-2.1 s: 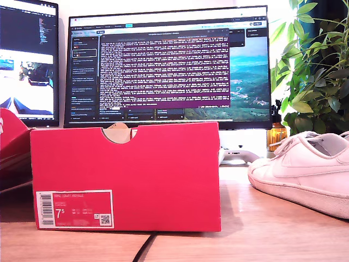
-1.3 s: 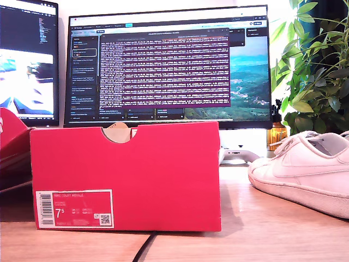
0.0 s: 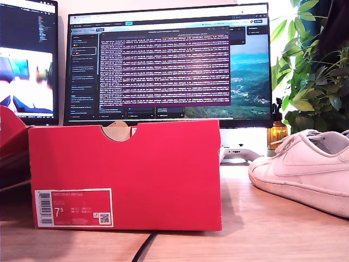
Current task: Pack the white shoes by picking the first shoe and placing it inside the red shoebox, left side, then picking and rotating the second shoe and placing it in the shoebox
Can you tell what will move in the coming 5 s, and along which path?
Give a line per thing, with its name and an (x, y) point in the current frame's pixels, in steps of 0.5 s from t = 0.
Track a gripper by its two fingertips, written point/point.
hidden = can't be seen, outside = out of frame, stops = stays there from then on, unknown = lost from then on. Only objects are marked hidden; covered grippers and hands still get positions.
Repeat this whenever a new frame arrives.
white sneaker: (311, 174) (311, 174) (311, 174) (312, 174) (313, 174) (313, 174) (313, 174) (313, 174) (313, 167) (294, 127) (202, 59)
left gripper: outside (12, 169)/(16, 165) (24, 175)/(28, 168) (32, 175)/(35, 168) stops
right gripper: outside (316, 88)/(321, 86) (320, 122)/(331, 118) (326, 159)/(342, 152) (325, 154)/(342, 150) (320, 146)/(339, 148) (306, 144)/(325, 147) (308, 161)/(327, 161) (302, 173)/(317, 165) (272, 124)/(279, 119) (210, 35)/(217, 34)

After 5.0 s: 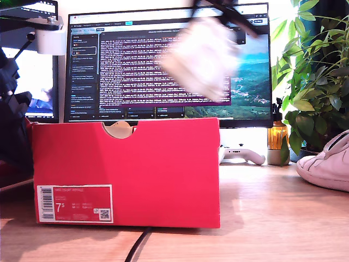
white sneaker: (202, 59) (150, 80) (134, 121) (145, 131) (127, 162) (123, 166) stops
right gripper: (210, 35)/(217, 34) (133, 57)/(153, 63) (117, 112)/(129, 110) (121, 117)/(134, 117) (112, 135)/(125, 143) (107, 128)/(130, 141) (174, 98)/(197, 104) (242, 74)/(264, 74) (311, 76)/(325, 74) outside outside

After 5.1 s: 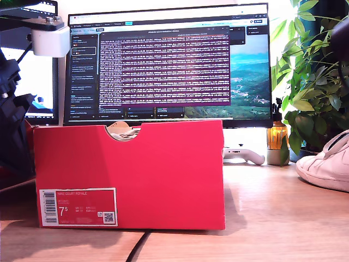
white sneaker: (341, 163) (322, 136) (305, 61) (253, 4) (214, 42) (174, 82) (175, 102) (184, 127) (188, 144) hidden hidden
left gripper: (31, 177)/(35, 171) (31, 177)/(35, 171) (32, 177)/(35, 171) (32, 177)/(35, 171) (32, 177)/(36, 171) (33, 177)/(36, 171) (33, 178)/(36, 171) (34, 178)/(37, 171) (35, 178)/(37, 172) (29, 181)/(32, 175) (10, 188)/(15, 183)
right gripper: outside outside outside outside outside (206, 70)/(212, 71) (203, 90)/(208, 92) (203, 116)/(208, 117) (199, 132)/(205, 133) (193, 113)/(199, 114) (201, 55)/(204, 55)

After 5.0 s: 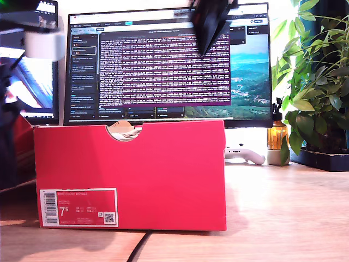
left gripper: (10, 188)/(15, 183) (13, 138)/(21, 131) (31, 90)/(36, 86) (29, 55)/(33, 50) (24, 75)/(28, 71) (20, 91)/(23, 88) outside outside outside outside outside
right gripper: (201, 55)/(204, 55) (243, 54)/(247, 53) (273, 78)/(277, 77) (309, 108)/(314, 107) outside outside outside outside outside outside outside

